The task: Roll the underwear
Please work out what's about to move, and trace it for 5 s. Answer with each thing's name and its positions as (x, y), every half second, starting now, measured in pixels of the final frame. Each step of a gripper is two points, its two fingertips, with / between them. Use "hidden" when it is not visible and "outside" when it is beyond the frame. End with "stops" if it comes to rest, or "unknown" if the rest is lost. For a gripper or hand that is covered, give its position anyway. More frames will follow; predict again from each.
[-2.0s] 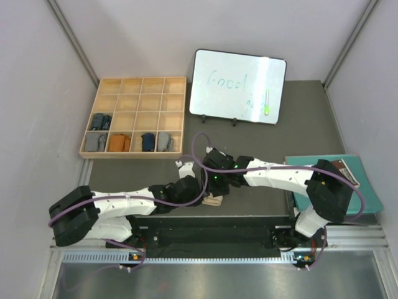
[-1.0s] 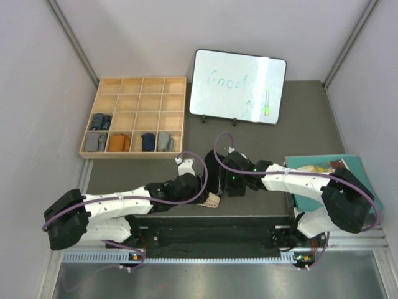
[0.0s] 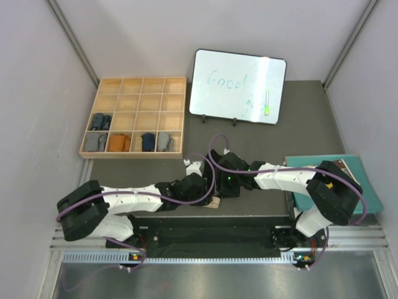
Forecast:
black underwear with beige waistband: (213, 178) (210, 179) (207, 179) (202, 180) (200, 180) (200, 180) (201, 180) (203, 180) (206, 179) stops
robot's left gripper: (205, 199)/(211, 199) (208, 199)/(208, 199) (196, 200)/(196, 200) (191, 200)/(191, 200) (190, 200)/(190, 200) (185, 199)/(192, 196) (183, 200)/(192, 197) (196, 199)/(196, 199) (199, 200)/(199, 200) stops
robot's right gripper: (212, 195)/(222, 196) (213, 190)/(226, 192) (216, 188)/(229, 190) (207, 189)/(218, 191) (200, 192)/(206, 194) (201, 195)/(201, 195) (201, 195)/(201, 195) (207, 192)/(212, 193) (201, 167)/(208, 167) (202, 164)/(208, 164) (204, 165)/(204, 165)

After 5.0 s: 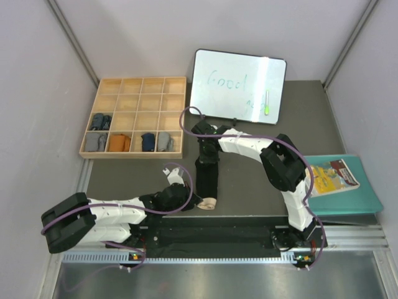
black underwear with beige waistband: (207, 180) (207, 180) (205, 179) (206, 181) (207, 183) (208, 186) (210, 187) (211, 188) (210, 191) (209, 193) (212, 191)
robot's left gripper: (201, 200)/(201, 200) (201, 200)/(201, 200) (201, 200)/(201, 200) (201, 201)/(201, 201) (198, 203)/(198, 203) (196, 205)/(196, 205) (196, 205)/(196, 205) (193, 208)/(193, 208) (191, 209)/(191, 209) (191, 209)/(191, 209) (183, 196)/(188, 195)
robot's right gripper: (204, 165)/(204, 165) (205, 163)/(205, 163) (197, 161)/(197, 161) (198, 166)/(198, 166) (202, 165)/(202, 165) (213, 159)/(227, 157) (198, 206)/(208, 193) (192, 224)/(198, 208) (195, 221)/(199, 208) (196, 214)/(197, 213) (204, 207)/(205, 206)

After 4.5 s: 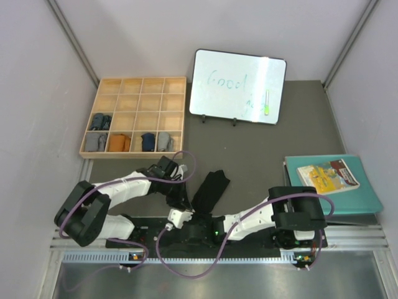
black underwear with beige waistband: (209, 193) (212, 191) (216, 188) (219, 187) (220, 186) (222, 186) (225, 186) (225, 186) (223, 185) (221, 185) (218, 185)
robot's left gripper: (191, 209)/(191, 209) (182, 194)/(187, 193) (187, 192)/(192, 192) (194, 201)/(202, 204) (202, 195)/(207, 197) (212, 196)/(213, 197) (213, 196)/(215, 197) (213, 196)/(215, 197) (205, 195)/(213, 197) (213, 195)/(213, 195) (208, 194)/(208, 194)
robot's right gripper: (196, 214)/(196, 213) (204, 207)/(204, 206) (206, 205)/(207, 204) (209, 203)/(209, 203) (208, 204)/(209, 204) (212, 202)/(221, 201) (224, 199)/(238, 201) (223, 198)/(226, 199) (224, 198)/(224, 198) (219, 197)/(220, 198) (220, 195)/(230, 189)

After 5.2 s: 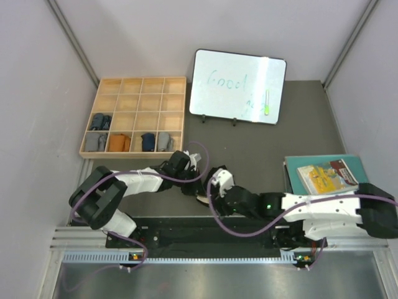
robot's left gripper: (205, 196)/(206, 196) (204, 197)/(204, 197) (204, 197)/(204, 197) (197, 196)/(204, 195) (191, 187)/(199, 187) (203, 181)/(210, 183) (207, 183)/(213, 185) (210, 183)/(210, 183) (211, 182)/(211, 182) (211, 182)/(211, 182) (205, 182)/(211, 182)
robot's right gripper: (212, 205)/(221, 195) (200, 210)/(207, 200) (204, 207)/(207, 202) (205, 203)/(205, 203) (206, 200)/(206, 200) (210, 196)/(210, 196) (215, 191)/(215, 191) (216, 189)/(217, 189) (223, 190)/(233, 191) (219, 190)/(227, 192) (223, 189)/(224, 189)

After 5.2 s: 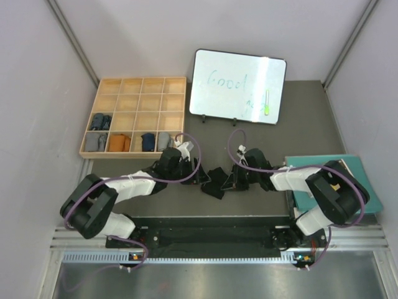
black underwear with beige waistband: (216, 183) (213, 183) (210, 186) (207, 190) (206, 193) (207, 195) (207, 196) (209, 194) stops
robot's left gripper: (199, 179)/(210, 179) (200, 183)/(207, 183) (207, 183)/(207, 183) (202, 193)/(202, 193) (199, 198)/(199, 198) (199, 198)/(199, 198) (190, 196)/(201, 193) (187, 184)/(197, 183) (196, 184)/(204, 184) (207, 187)/(207, 187) (209, 186)/(209, 186)
robot's right gripper: (223, 188)/(223, 188) (221, 187)/(221, 187) (222, 186)/(223, 187) (212, 194)/(220, 187) (198, 212)/(205, 202) (201, 211)/(207, 202) (205, 203)/(205, 202) (207, 197)/(207, 196) (208, 196)/(209, 196) (208, 195)/(211, 195) (215, 186)/(221, 184)

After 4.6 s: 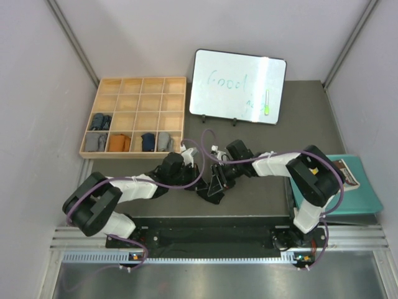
black underwear with beige waistband: (211, 192) (211, 192) (211, 192) (210, 188) (210, 178) (212, 178) (202, 155) (185, 125) (176, 118) (174, 120) (173, 121)
robot's left gripper: (208, 186)/(208, 186) (209, 186)/(209, 186) (209, 186)/(209, 186) (193, 168)/(208, 169) (191, 159)/(202, 160) (196, 167)/(204, 168) (184, 161)/(197, 159) (146, 143)/(166, 138) (141, 143)/(162, 139) (142, 146)/(163, 142) (142, 146)/(163, 143)
robot's right gripper: (209, 194)/(213, 194) (216, 188)/(224, 187) (211, 194)/(216, 193) (214, 189)/(214, 189) (214, 176)/(215, 176) (216, 178)/(217, 178) (215, 167)/(215, 167) (183, 123)/(184, 123) (178, 121)/(178, 121) (175, 123)/(176, 123) (172, 124)/(177, 122)

